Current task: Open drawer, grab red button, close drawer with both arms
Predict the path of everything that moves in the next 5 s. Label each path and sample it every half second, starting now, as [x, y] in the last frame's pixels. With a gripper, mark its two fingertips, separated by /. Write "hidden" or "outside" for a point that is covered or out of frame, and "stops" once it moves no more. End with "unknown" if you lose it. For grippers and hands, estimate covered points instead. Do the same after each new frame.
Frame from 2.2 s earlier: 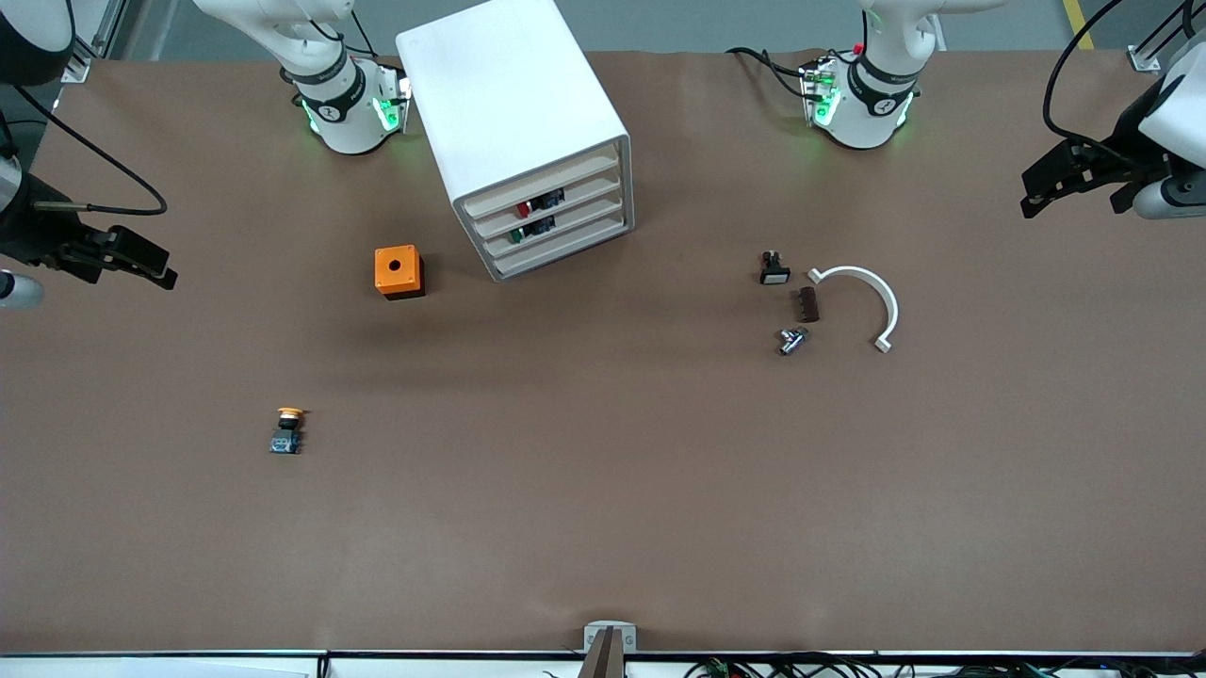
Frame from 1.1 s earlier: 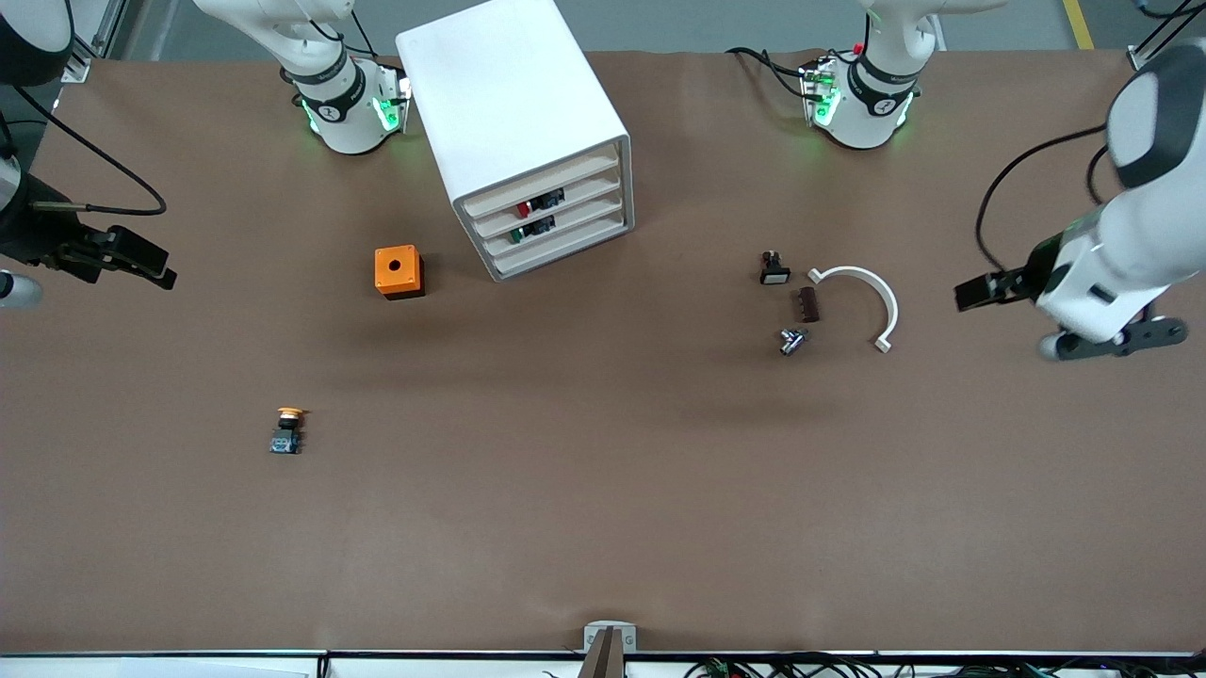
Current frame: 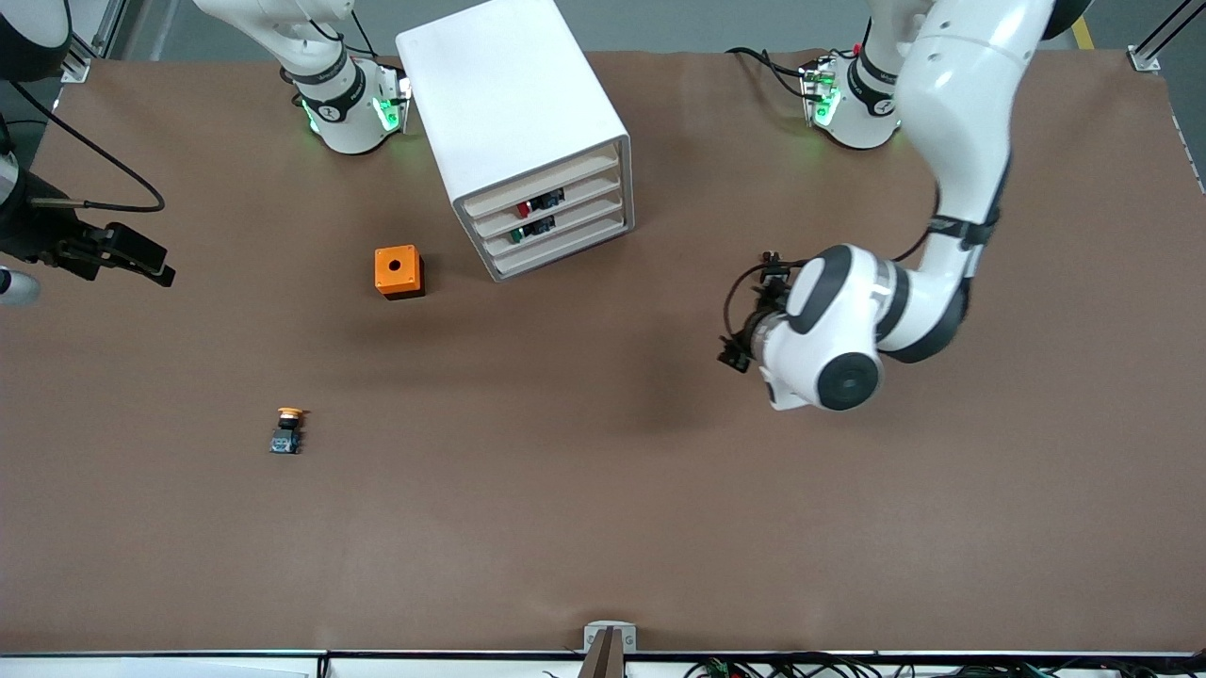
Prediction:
red push button: [541, 202] [541, 202] [541, 202] [546, 212] [551, 223] [558, 236] [570, 262] [582, 288] stops
white drawer: [524, 160] [524, 160] [524, 160] [529, 171] [534, 181] [541, 194] [553, 219] [565, 244] stops
robot's left gripper: [728, 338]/[759, 293] [656, 300]/[662, 250] [610, 257]/[599, 221] [587, 204]/[578, 174] [582, 189]/[580, 182] [606, 237]/[605, 232] [627, 290]/[624, 273] [676, 339]/[668, 296] [765, 379]/[762, 323] [801, 380]/[820, 321] [824, 366]/[867, 318]
robot's right gripper: [99, 274]/[169, 280] [99, 273]/[169, 279] [99, 273]/[168, 279] [99, 272]/[168, 278] [99, 272]/[169, 277] [99, 272]/[169, 277] [165, 270]/[227, 288] [349, 279]/[395, 316] [497, 276]/[531, 320] [561, 272]/[590, 314] [577, 276]/[596, 303]

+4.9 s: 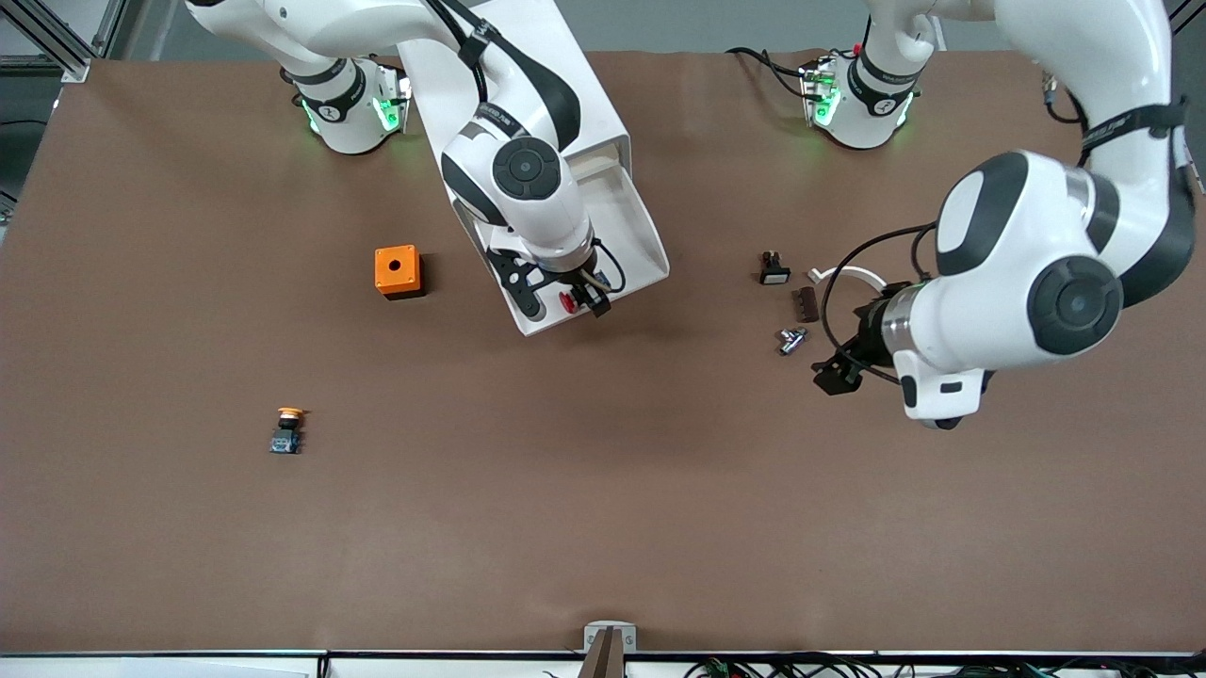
red push button: [584, 292] [558, 311] [490, 347] [377, 404] [315, 442] [324, 438] stops
white drawer: [567, 249] [567, 249] [567, 249] [567, 249] [566, 246] [559, 230] [534, 181] [524, 160] stops
robot's left gripper: [817, 369]/[856, 318] [843, 355]/[900, 322] [826, 370]/[887, 345] [725, 394]/[782, 375] [626, 353]/[677, 337] [588, 305]/[637, 290] [551, 249]/[599, 235] [542, 233]/[589, 219] [641, 340]/[692, 312] [831, 385]/[892, 353] [994, 314]/[1073, 294]
robot's right gripper: [573, 273]/[596, 306] [581, 283]/[594, 301] [484, 334]/[502, 351] [360, 399]/[383, 407] [299, 442]/[322, 442] [312, 435]/[333, 435] [309, 432]/[343, 432] [261, 445]/[312, 446] [157, 386]/[218, 393] [86, 297]/[155, 303] [92, 276]/[159, 282]

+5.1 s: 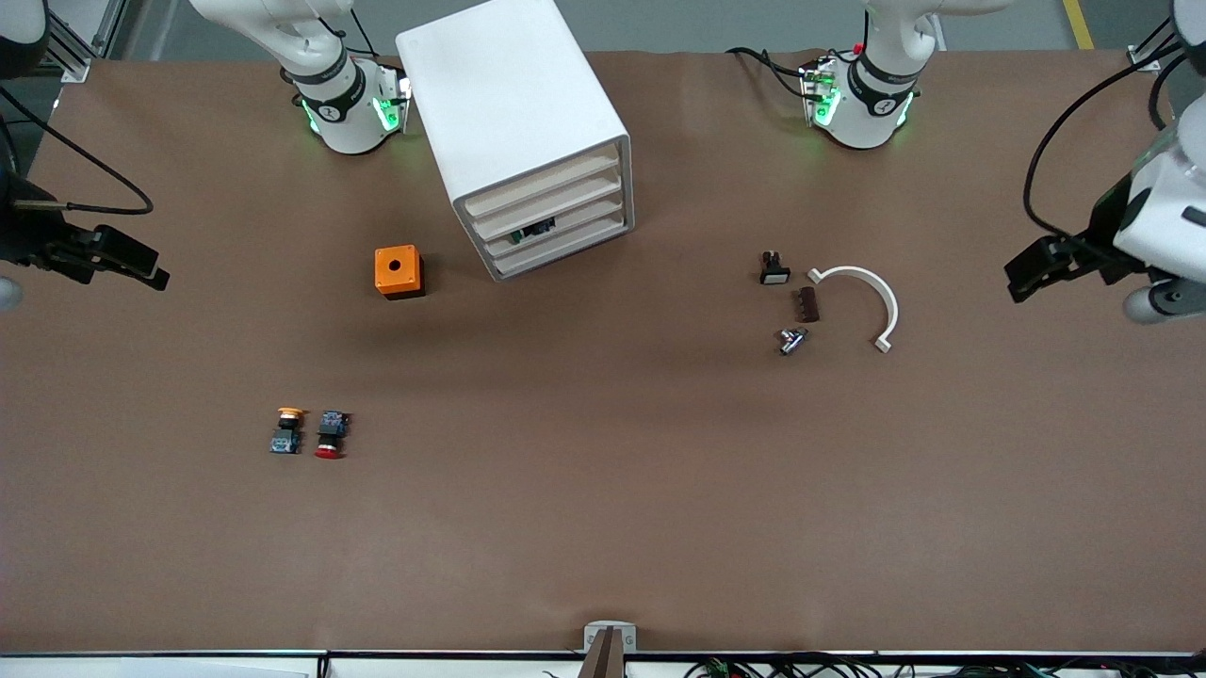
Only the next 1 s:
robot's left gripper: [1014, 297]/[1097, 280] [1017, 221]/[1100, 211] [986, 193]/[1068, 187]

